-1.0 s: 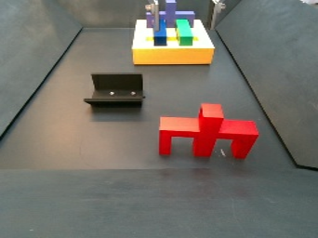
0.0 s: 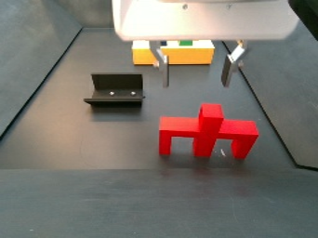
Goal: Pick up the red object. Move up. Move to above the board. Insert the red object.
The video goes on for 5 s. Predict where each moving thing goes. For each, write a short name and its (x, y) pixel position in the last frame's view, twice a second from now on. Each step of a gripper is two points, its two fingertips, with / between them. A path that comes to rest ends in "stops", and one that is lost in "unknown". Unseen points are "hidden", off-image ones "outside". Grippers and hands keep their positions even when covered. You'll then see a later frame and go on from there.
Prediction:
red three-legged block: (208, 131) (208, 131) (208, 131) (208, 131) (208, 131) (208, 131) (209, 130) (213, 132) (213, 132) (218, 128) (227, 97)
gripper: (166, 83)/(221, 83) (182, 109)/(237, 108) (187, 118)/(239, 117) (181, 118)/(232, 117) (182, 119)/(234, 119) (183, 119)/(234, 119) (197, 118)/(220, 118) (199, 119)/(222, 120) (199, 118)/(223, 118) (203, 123)/(227, 122) (209, 88)/(238, 88)

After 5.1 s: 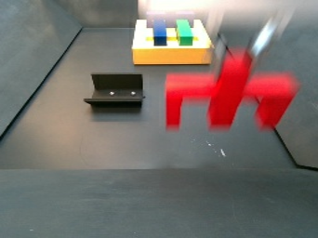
red three-legged block: (229, 91) (253, 14) hidden hidden hidden hidden hidden (172, 7) (172, 11) (173, 13) (174, 16)
gripper: (216, 66)/(248, 66) outside outside outside outside outside outside outside outside outside (166, 4)/(180, 4)

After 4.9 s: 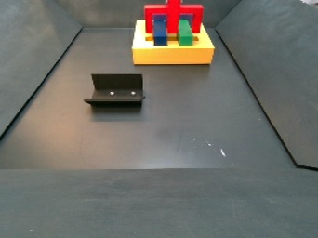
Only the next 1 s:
red three-legged block: (173, 14) (174, 22) (173, 22)
gripper: (166, 1)/(180, 1) (167, 10)/(180, 10) (166, 10)/(179, 10)

